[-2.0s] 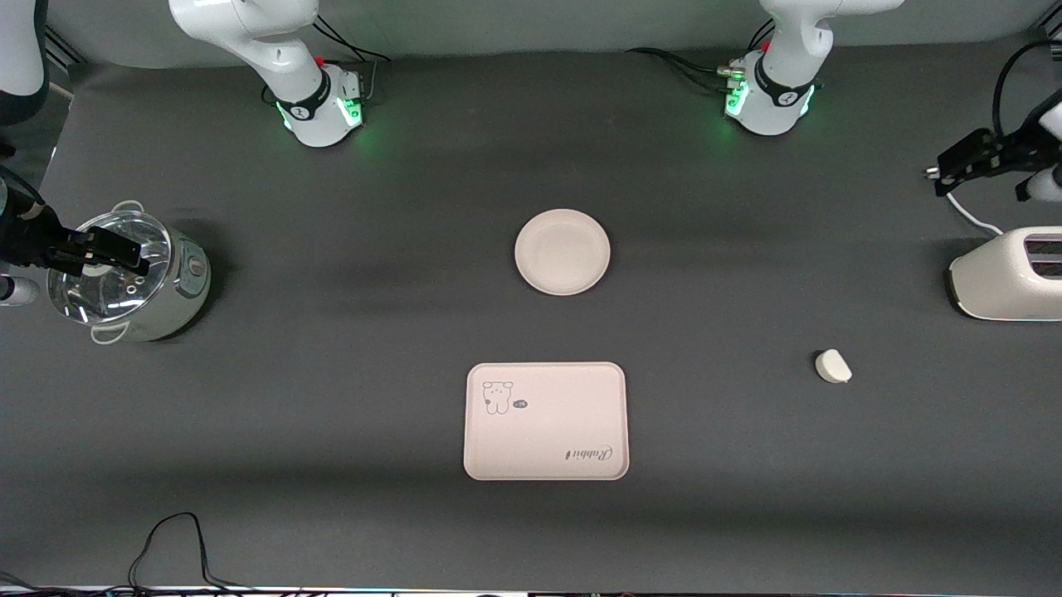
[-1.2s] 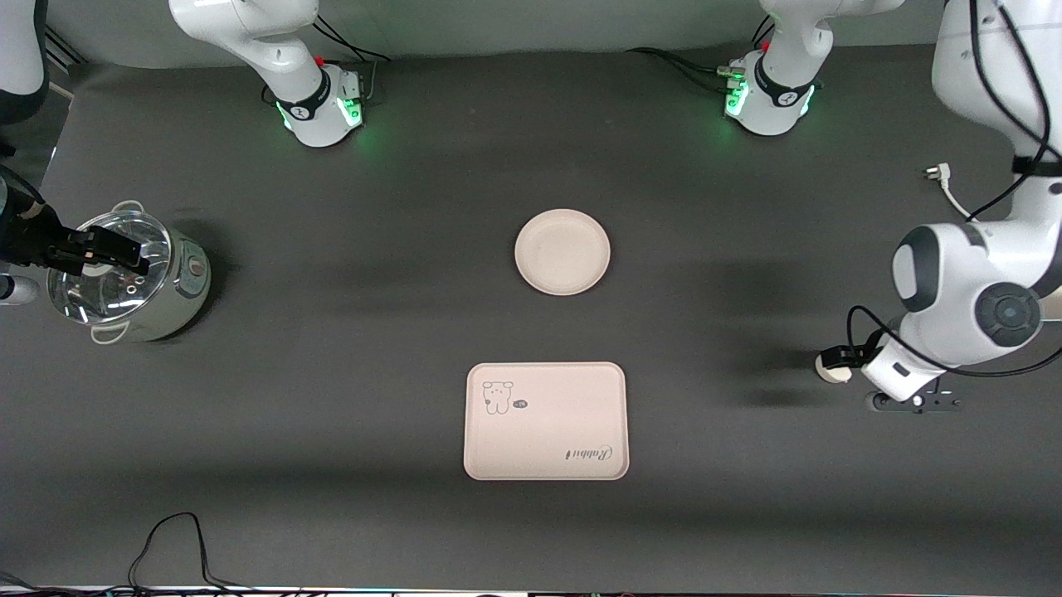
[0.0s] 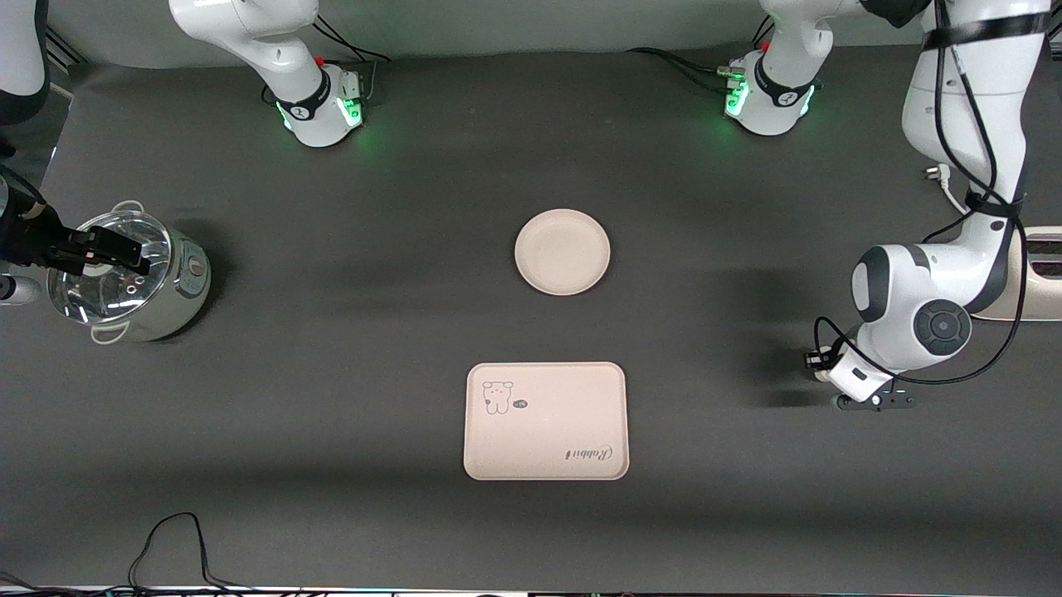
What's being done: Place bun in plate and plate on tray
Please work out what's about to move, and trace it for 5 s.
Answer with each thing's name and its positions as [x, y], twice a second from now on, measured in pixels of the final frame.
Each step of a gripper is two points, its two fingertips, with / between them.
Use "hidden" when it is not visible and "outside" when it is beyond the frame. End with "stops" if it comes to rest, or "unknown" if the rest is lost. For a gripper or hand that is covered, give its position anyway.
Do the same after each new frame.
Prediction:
white bun: [833, 366] [708, 314] hidden hidden hidden hidden hidden [546, 259] stops
robot's left gripper: [816, 365]/[825, 365] [696, 306]/[701, 307] [572, 256]/[576, 257] [556, 258]/[561, 258] [540, 257]/[575, 259] [545, 258]/[586, 260] [549, 269]/[593, 269] [654, 295]/[708, 296] [828, 290]/[894, 288] [924, 227]/[997, 235] [920, 225]/[992, 235]
robot's right gripper: [84, 270]/[145, 270] [84, 270]/[145, 269] [83, 269]/[144, 270] [84, 270]/[144, 270] [84, 270]/[144, 270] [84, 270]/[144, 270] [83, 269]/[143, 270] [82, 269]/[143, 269] [118, 250]/[178, 248] [282, 197]/[342, 196] [415, 160]/[471, 161]

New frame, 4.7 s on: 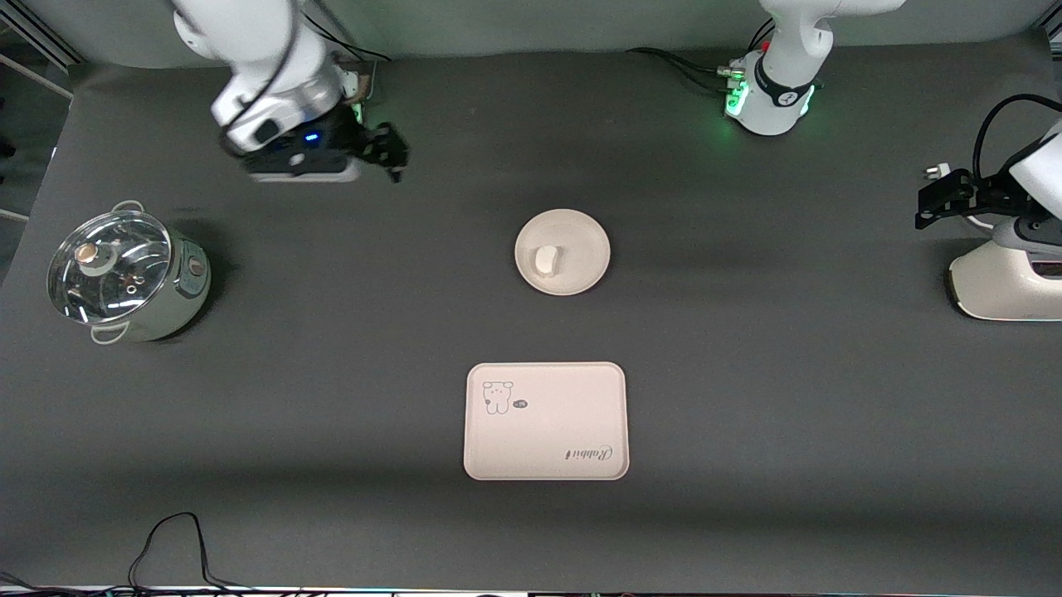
white bun: [546, 259] [546, 259] [546, 259] [546, 259] [546, 259] [546, 259] [545, 259] [549, 259] [541, 248] [534, 290] [532, 364]
round beige plate: [563, 252] [563, 252] [563, 252] [563, 252] [563, 252] [563, 252] [562, 251] [565, 252] [557, 237] [552, 278] [552, 352]
robot's left gripper: [921, 223]/[993, 234] [912, 227]/[981, 236] [901, 227]/[971, 232] [901, 231]/[971, 236] [890, 248]/[958, 253] [893, 249]/[961, 253] [900, 249]/[971, 253] stops
robot's right gripper: [335, 179]/[393, 180] [439, 165]/[493, 165] [459, 209]/[503, 206] [486, 237]/[526, 236] [489, 241]/[527, 240] [503, 246]/[528, 246] [511, 248]/[521, 248] [519, 249]/[520, 249] [511, 242]/[513, 242] [493, 261]/[495, 261] [501, 361]/[502, 361]

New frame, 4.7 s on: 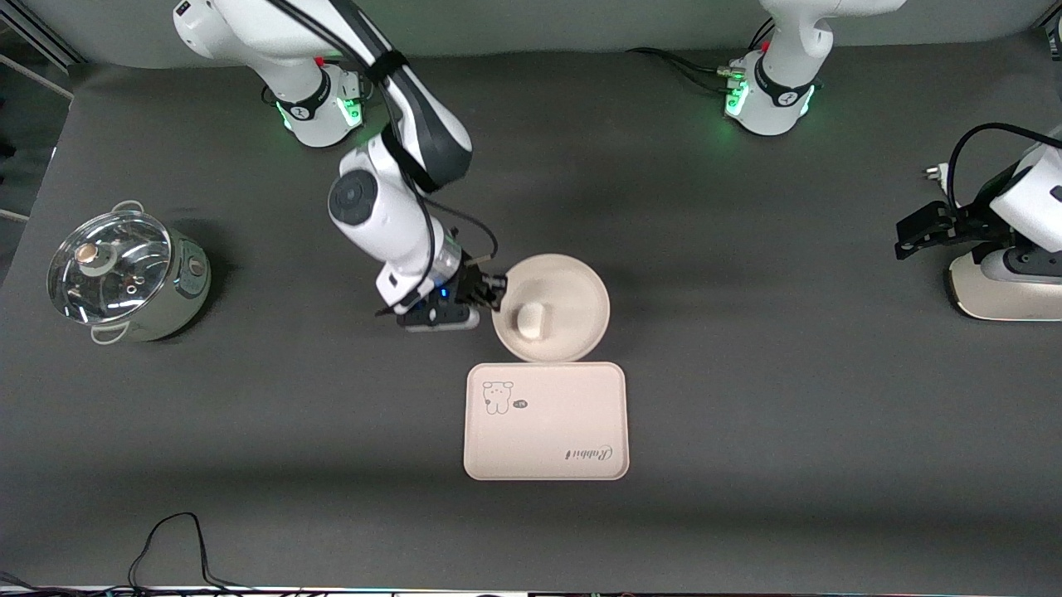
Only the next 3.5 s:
white bun: [531, 320] [532, 403] [534, 427] stops
round beige plate: [551, 308] [552, 390] [553, 417] stops
robot's left gripper: [901, 253]/[973, 257] [901, 253]/[972, 257] [901, 254]/[972, 258] [900, 255]/[971, 259] [901, 257]/[972, 261] [908, 267]/[980, 270] [906, 276]/[974, 271] [913, 250]/[984, 247]
robot's right gripper: [495, 308]/[496, 308] [496, 394]/[498, 394] [502, 414]/[503, 414] [503, 411]/[505, 411] [482, 405]/[514, 410] [366, 351]/[418, 355] [185, 246]/[246, 246] [86, 253]/[148, 253]

